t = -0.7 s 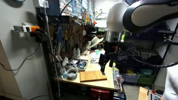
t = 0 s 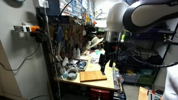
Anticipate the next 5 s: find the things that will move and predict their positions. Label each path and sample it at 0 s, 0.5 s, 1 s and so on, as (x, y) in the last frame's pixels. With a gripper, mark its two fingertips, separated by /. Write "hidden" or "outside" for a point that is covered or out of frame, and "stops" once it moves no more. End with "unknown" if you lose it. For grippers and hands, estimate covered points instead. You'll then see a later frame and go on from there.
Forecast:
gripper: (110, 67)/(103, 71) (110, 67)/(103, 71) (101, 59)/(95, 62) (90, 59)/(84, 61) (80, 61)/(74, 64) (79, 61)/(73, 64) (79, 64)/(73, 67) (76, 67)/(72, 70) (74, 69)/(72, 71) (74, 70)/(73, 71) (74, 71)/(73, 72)

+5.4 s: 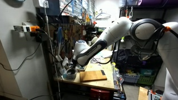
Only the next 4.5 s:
grey tape roll: (71, 73) (70, 71) (70, 70) (72, 68) (73, 66) (82, 69) (91, 72) (97, 74) (98, 73) (99, 73)
gripper: (73, 70)/(73, 70) (72, 68)/(72, 68) (72, 66)/(72, 67) (73, 64)/(73, 65) (76, 63)/(76, 63) (83, 65)/(83, 65) (92, 68)/(92, 69) (98, 71)/(98, 71) (100, 71)/(100, 71) (102, 65)/(100, 68)

